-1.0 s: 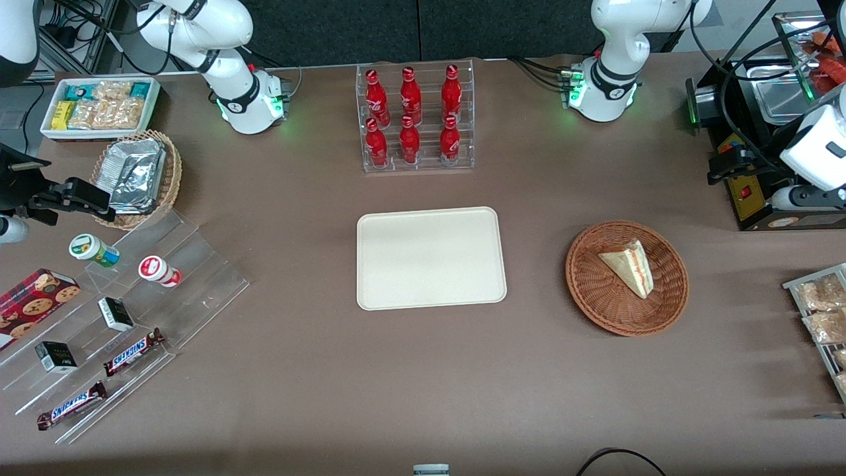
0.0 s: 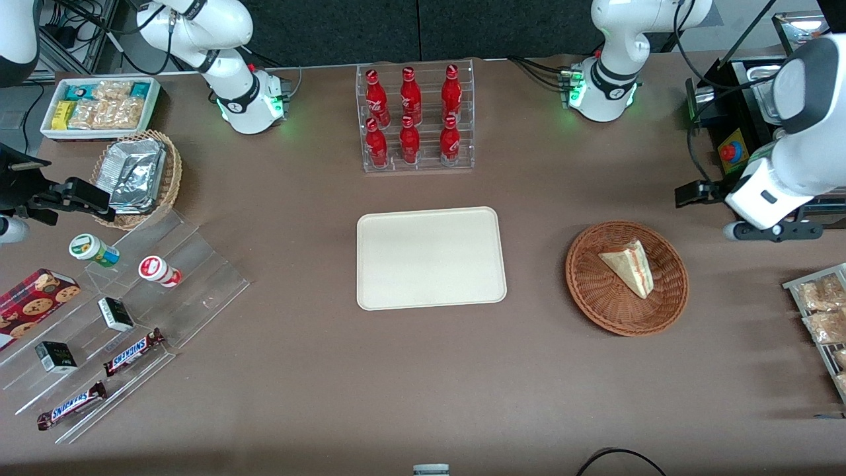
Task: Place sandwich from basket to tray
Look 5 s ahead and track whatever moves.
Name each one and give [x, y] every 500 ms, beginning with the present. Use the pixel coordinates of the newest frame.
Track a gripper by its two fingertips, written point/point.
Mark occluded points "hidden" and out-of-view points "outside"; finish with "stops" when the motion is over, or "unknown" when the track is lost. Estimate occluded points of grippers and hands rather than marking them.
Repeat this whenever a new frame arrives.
wrapped triangular sandwich: [629, 267] [629, 267] [629, 267] [629, 267] [629, 267] [629, 267] [631, 269] [633, 271] [634, 273] [586, 275] [518, 276]
gripper: [679, 203]/[726, 202] [658, 231]/[699, 223] [646, 246]/[681, 229] [636, 259]/[667, 240] [632, 269]/[657, 247] [622, 268]/[647, 245] [620, 264]/[639, 246] [625, 259]/[632, 253] [633, 258]/[637, 254] [590, 258]/[595, 255] [512, 255]/[518, 253]

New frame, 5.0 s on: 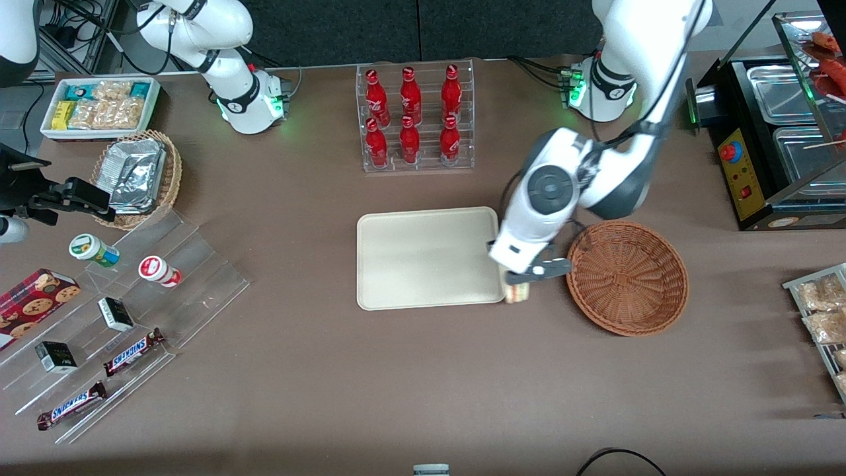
wrapped triangular sandwich: [514, 276] [455, 262] [432, 254] stops
gripper: [508, 254]/[515, 253] [458, 242]/[464, 242] [432, 234]/[437, 234] [430, 243]/[436, 242] [427, 244]/[438, 242] [414, 248]/[448, 244] [442, 266]/[479, 257] [499, 282]/[538, 274] [562, 282]/[603, 277] [602, 254]/[646, 256] [654, 207]/[704, 209]

